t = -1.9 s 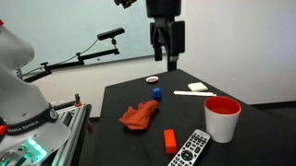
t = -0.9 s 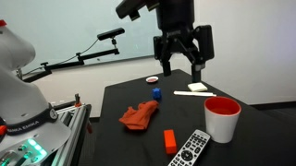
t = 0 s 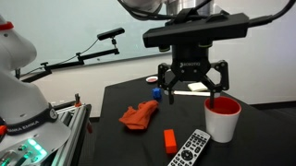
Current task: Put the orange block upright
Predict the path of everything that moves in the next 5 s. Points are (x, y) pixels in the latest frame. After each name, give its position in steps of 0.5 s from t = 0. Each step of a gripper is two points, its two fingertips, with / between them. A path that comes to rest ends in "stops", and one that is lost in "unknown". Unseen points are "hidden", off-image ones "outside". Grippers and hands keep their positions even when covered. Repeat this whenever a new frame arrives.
orange block: (170, 141) (170, 141) (170, 141) (170, 141) (170, 141) (170, 141) (170, 141) (173, 140) (186, 133) (202, 115) (203, 99)
silver remote control: (189, 151) (189, 151) (189, 151) (189, 151) (189, 151) (189, 151) (189, 151) (191, 153) (197, 154) (200, 156) (200, 156)
gripper: (211, 107)/(174, 104) (193, 117)/(160, 113) (201, 126)/(168, 127) (202, 123)/(173, 126) (193, 131)/(164, 134) (187, 136)/(158, 138) (184, 139)/(156, 141) (177, 142)/(164, 142) (187, 138)/(177, 140) (204, 116)/(195, 122) (218, 82)/(211, 89)

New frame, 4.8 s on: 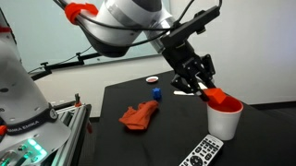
orange block: (215, 95) (186, 105) (166, 113) (171, 110) (166, 115) (160, 123) (165, 133) (167, 139) (167, 142) (165, 144) (162, 146)
gripper: (215, 93)/(208, 100) (198, 87)/(192, 94) (169, 110)/(162, 117) (175, 106)/(168, 114) (173, 110)/(165, 119) (167, 119)/(157, 127) (172, 130)/(163, 137) (174, 137)/(165, 144) (174, 139)/(164, 146) (172, 141)/(162, 148) (167, 145)/(156, 151)

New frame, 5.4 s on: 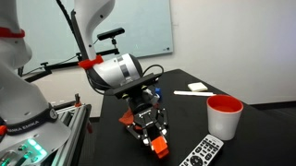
orange block: (160, 147) (160, 148) (159, 149) (159, 150) (161, 150) (166, 148) (169, 147) stops
crumpled orange cloth: (139, 116) (139, 116) (139, 116) (138, 116) (137, 116) (134, 117) stops
gripper: (168, 144)/(157, 150) (167, 146)/(156, 152) (167, 146)/(156, 152) (166, 147)/(155, 153) (167, 147)/(157, 153) (172, 145)/(163, 152) (175, 143)/(167, 150) stops

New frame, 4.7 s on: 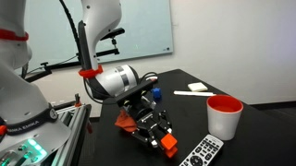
gripper: (175, 142)/(167, 149) (175, 142)/(166, 150) (178, 135)/(158, 152) (175, 129)/(154, 148) (173, 102)/(154, 119) (179, 88)/(152, 104) (167, 92)/(142, 98) (157, 82)/(132, 86) (147, 88)/(128, 85) (151, 84)/(136, 77) (163, 81)/(150, 74)

